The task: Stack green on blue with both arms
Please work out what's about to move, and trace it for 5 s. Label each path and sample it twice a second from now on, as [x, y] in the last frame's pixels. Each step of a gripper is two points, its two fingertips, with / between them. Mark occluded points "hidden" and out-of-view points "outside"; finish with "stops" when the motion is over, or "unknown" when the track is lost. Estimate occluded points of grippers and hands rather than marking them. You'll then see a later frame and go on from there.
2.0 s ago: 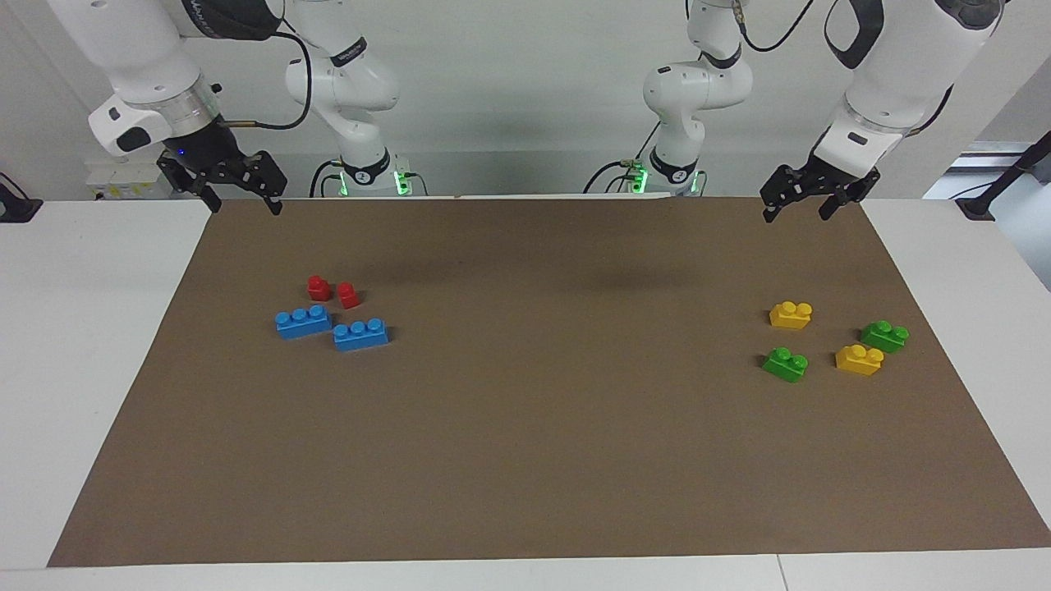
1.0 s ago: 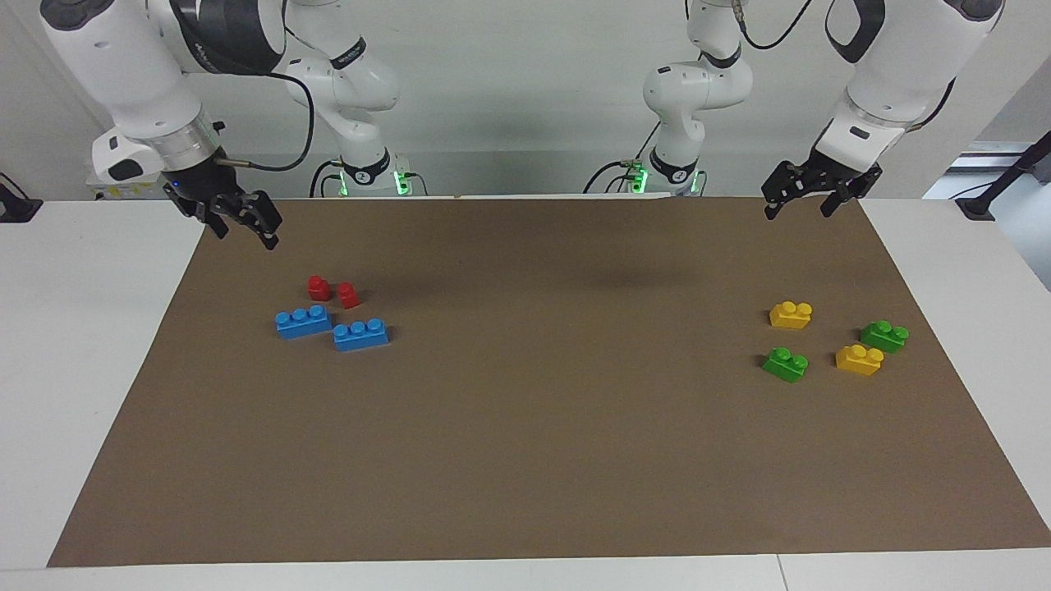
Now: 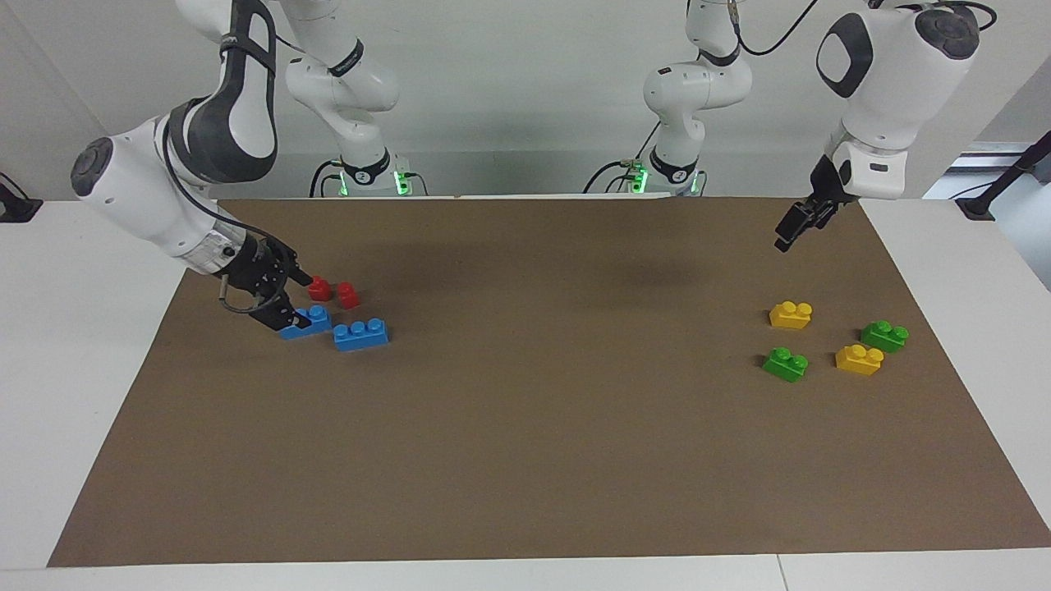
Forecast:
blue toy brick: [360, 335] [360, 335] [360, 335] [360, 335] [360, 335] [360, 335] [360, 335] [362, 335] [372, 333] [424, 315] [496, 294]
green toy brick: [785, 364] [785, 364] [785, 364] [785, 364] [785, 364] [785, 364] [785, 364] [782, 363] [782, 358] [780, 330] [750, 302]
robot's left gripper: [785, 246]/[818, 224] [789, 295]/[806, 263] [807, 337]/[816, 304] [808, 361]/[815, 325] [808, 381]/[812, 344] [799, 386]/[803, 350] [800, 387]/[802, 356] [798, 381]/[799, 368] [796, 379]/[797, 366] [799, 346]/[800, 332] [769, 313]/[768, 297]
robot's right gripper: [308, 285]/[306, 323] [324, 294]/[323, 331] [331, 302]/[330, 338] [334, 310]/[335, 345] [338, 319]/[341, 353] [341, 321]/[343, 354] [343, 324]/[344, 355] [347, 333]/[347, 349] [350, 335]/[350, 349] [412, 315]/[413, 330] [489, 290]/[491, 304]

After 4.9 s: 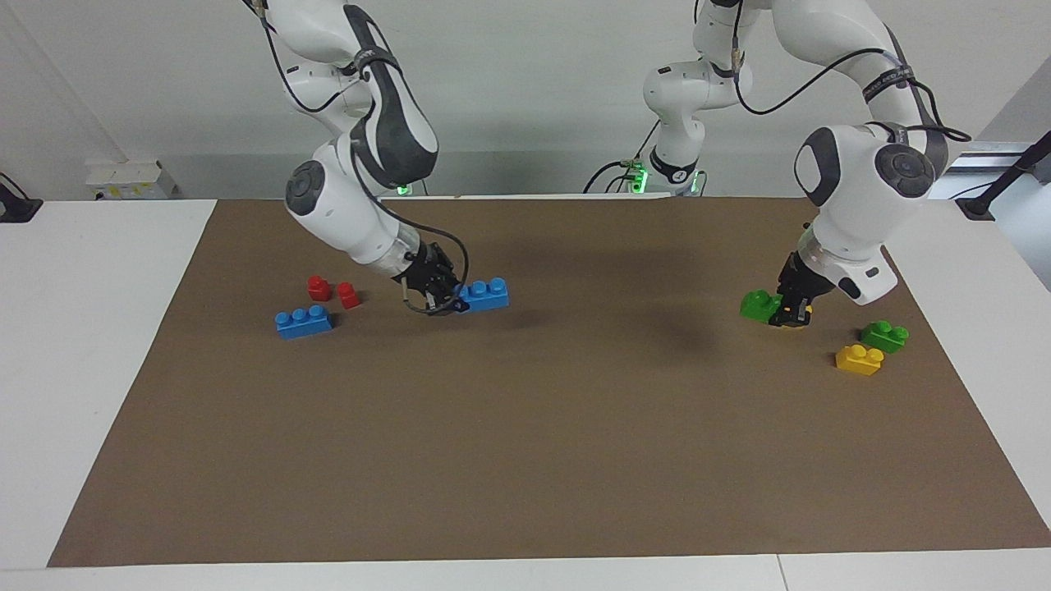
blue toy brick: [483, 295] [534, 290] [563, 287] [568, 292] [565, 298] stops
green toy brick: [762, 307] [717, 288] [662, 273] [623, 267] [601, 266] [583, 269] [575, 274] [573, 277] [571, 282] stops
robot's left gripper: [777, 321]/[776, 306] [740, 301]/[736, 285] [682, 284]/[677, 270] [647, 280]/[643, 267] [616, 282]/[615, 269] [597, 285]/[596, 272] [590, 289]/[590, 277] [588, 293]/[587, 282] [587, 296]/[586, 285] [585, 299]/[584, 288] [587, 305]/[585, 279]
robot's right gripper: [467, 293]/[469, 308] [524, 290]/[525, 304] [548, 283]/[548, 296] [554, 290]/[555, 302] stops

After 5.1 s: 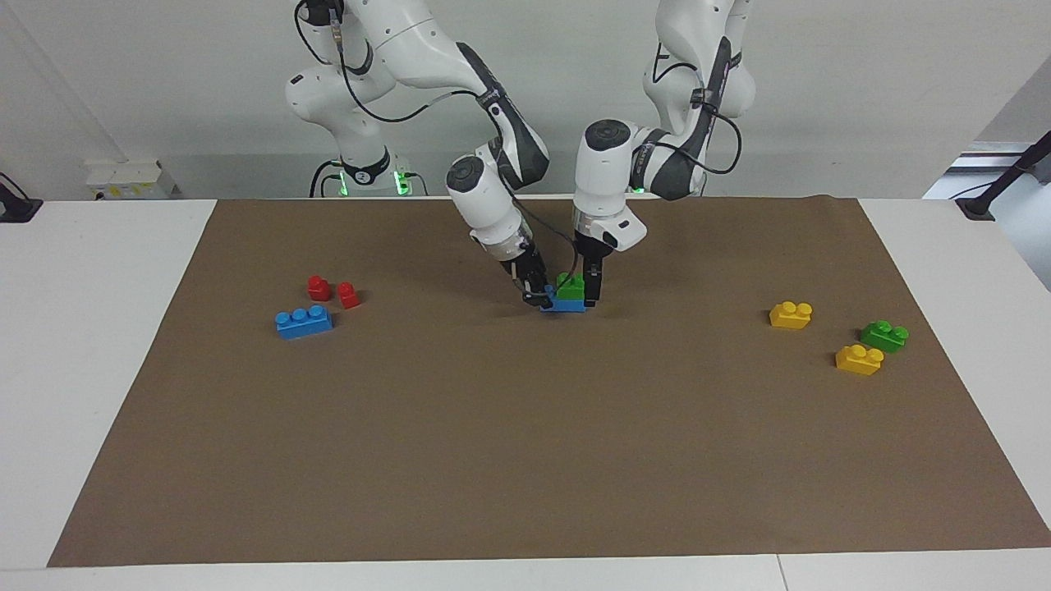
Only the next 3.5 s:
robot's left gripper: [590, 307]/[589, 276] [641, 314]/[640, 282] [686, 319]/[692, 285] [740, 306]/[763, 275] [773, 286]/[814, 269] [776, 254]/[825, 245] [781, 227]/[833, 223] [789, 236]/[841, 233]
robot's right gripper: [550, 296]/[550, 308] [546, 285]/[546, 314] [513, 290]/[513, 325] [450, 285]/[465, 315] [367, 281]/[401, 299] [293, 257]/[341, 264] [259, 216]/[314, 222] [246, 202]/[301, 208]

